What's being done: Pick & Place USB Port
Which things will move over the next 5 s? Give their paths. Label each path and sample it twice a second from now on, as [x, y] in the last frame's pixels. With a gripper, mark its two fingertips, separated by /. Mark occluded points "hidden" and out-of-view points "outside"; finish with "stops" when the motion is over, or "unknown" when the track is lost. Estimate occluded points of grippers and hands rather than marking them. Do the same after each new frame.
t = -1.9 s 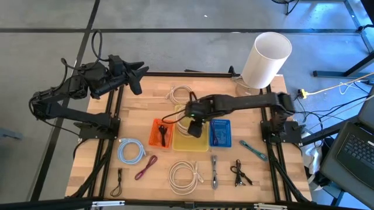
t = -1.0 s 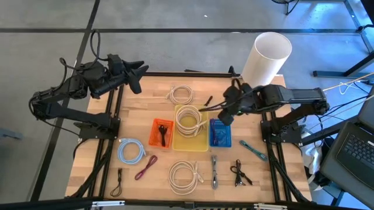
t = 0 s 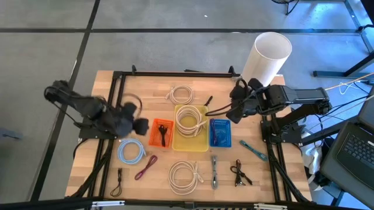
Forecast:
thin black USB cable: [117, 184] [117, 184] [117, 184] [117, 184] [117, 184] hidden hidden hidden hidden [154, 127] [158, 125]
robot's left gripper: [145, 128]/[149, 128] [132, 161]/[135, 161] [121, 179]/[124, 179] [121, 180]/[125, 181] [116, 177]/[121, 179] [116, 185]/[122, 187] [120, 186]/[123, 187] [118, 182]/[118, 182] [140, 152]/[140, 152] [151, 121]/[151, 121] [161, 124]/[161, 124]
robot's right gripper: [231, 100]/[235, 94] [235, 95]/[238, 89] [237, 93]/[241, 86] [235, 93]/[239, 86] stops

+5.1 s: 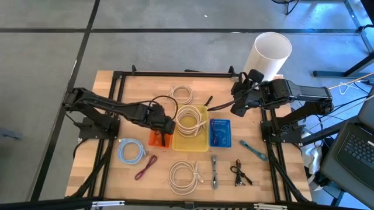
thin black USB cable: [159, 124] [159, 130] [159, 132] stops
robot's left gripper: [163, 125]/[163, 125] [162, 132]/[162, 132] [160, 137]/[160, 137] [163, 139]/[163, 139] [162, 139]/[165, 140] [159, 134]/[165, 136] [162, 116]/[166, 116] [155, 80]/[158, 83] [149, 63]/[154, 67] stops
robot's right gripper: [234, 92]/[237, 85] [234, 92]/[237, 85] [234, 92]/[237, 85] [234, 91]/[238, 85] [234, 92]/[238, 85] [234, 92]/[238, 85] [236, 95]/[239, 89] [239, 111]/[243, 106] [250, 133]/[254, 129] [258, 138]/[262, 133] [252, 149]/[256, 145]

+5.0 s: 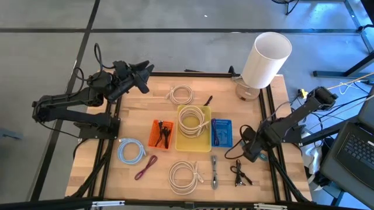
teal USB cable: [254, 151] [254, 151] [254, 151] [245, 140] [237, 129] [229, 122] [223, 125] [218, 129] [217, 132] stops
robot's left gripper: [150, 61]/[154, 65] [150, 61]/[154, 65] [149, 61]/[154, 65] [150, 61]/[154, 65] [156, 65]/[161, 68] [159, 67]/[164, 71] stops
robot's right gripper: [252, 149]/[256, 145] [251, 152]/[254, 148] [251, 150]/[253, 148] [249, 146]/[250, 146] [236, 131]/[237, 130] [228, 121]/[229, 121] [220, 125]/[220, 125] [217, 127]/[218, 127] [216, 131]/[217, 130] [213, 133]/[217, 131] [216, 115]/[221, 111]

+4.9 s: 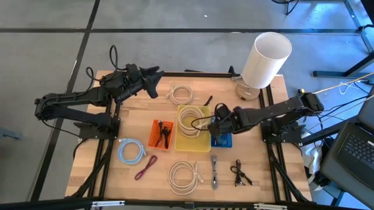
coiled white cable: [181, 95] [181, 95] [181, 95] [181, 95] [182, 95] [183, 95] [184, 95] [185, 93] [186, 92] [191, 88] [191, 116]
robot's left gripper: [160, 67]/[164, 72] [161, 72]/[165, 76] [161, 75]/[165, 79] [165, 91]/[168, 95] [169, 93]/[172, 95] [171, 93]/[175, 95] [173, 88]/[179, 91] [172, 97]/[177, 99] [179, 89]/[181, 90] [182, 80]/[183, 81] [183, 108]/[183, 110]
robot's right gripper: [216, 120]/[221, 117] [213, 91]/[218, 86] [213, 68]/[218, 64] [213, 72]/[216, 68] [213, 72]/[216, 68] [212, 72]/[216, 68] [212, 72]/[216, 68] [210, 74]/[214, 70] [213, 85]/[216, 81] [219, 84]/[222, 80] [223, 79]/[227, 75]

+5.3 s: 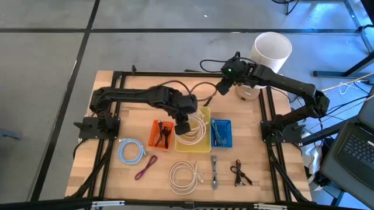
robot's left gripper: [185, 117]/[186, 119] [189, 122]/[189, 124] [187, 123]/[188, 125] [188, 121]/[188, 125] [184, 114]/[186, 121] [162, 109]/[166, 115] [150, 110]/[155, 116] [145, 95]/[151, 100] [152, 78]/[157, 84] [156, 63]/[161, 68] [158, 62]/[162, 67]
robot's right gripper: [222, 80]/[226, 76] [225, 82]/[229, 78] [224, 82]/[228, 78] [224, 82]/[228, 78] [224, 82]/[228, 78] [225, 82]/[229, 78] [237, 110]/[241, 106] [242, 120]/[247, 118] [244, 148]/[249, 146] [238, 169]/[244, 168] [235, 173]/[240, 171]

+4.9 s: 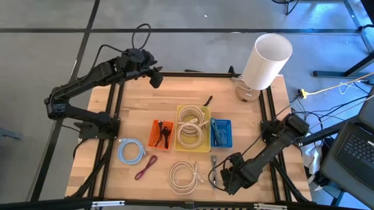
bundled black USB cable: hidden hidden hidden hidden hidden [168, 119] [162, 119] [165, 111] [169, 98] stops
robot's left gripper: [157, 62]/[162, 67] [158, 62]/[162, 68] [157, 61]/[161, 66] [156, 66]/[159, 71] [147, 70]/[150, 74] [131, 76]/[135, 79] [134, 80]/[137, 82] [161, 89]/[160, 93] [161, 94]/[157, 100] [170, 90]/[166, 96] [171, 93]/[170, 94]
robot's right gripper: [236, 172]/[242, 170] [236, 173]/[237, 173] [241, 167]/[242, 167] [225, 132]/[226, 132] [196, 119]/[197, 118] [162, 119]/[163, 118] [159, 121]/[159, 120] [158, 107]/[158, 106] [165, 96]/[166, 95] stops

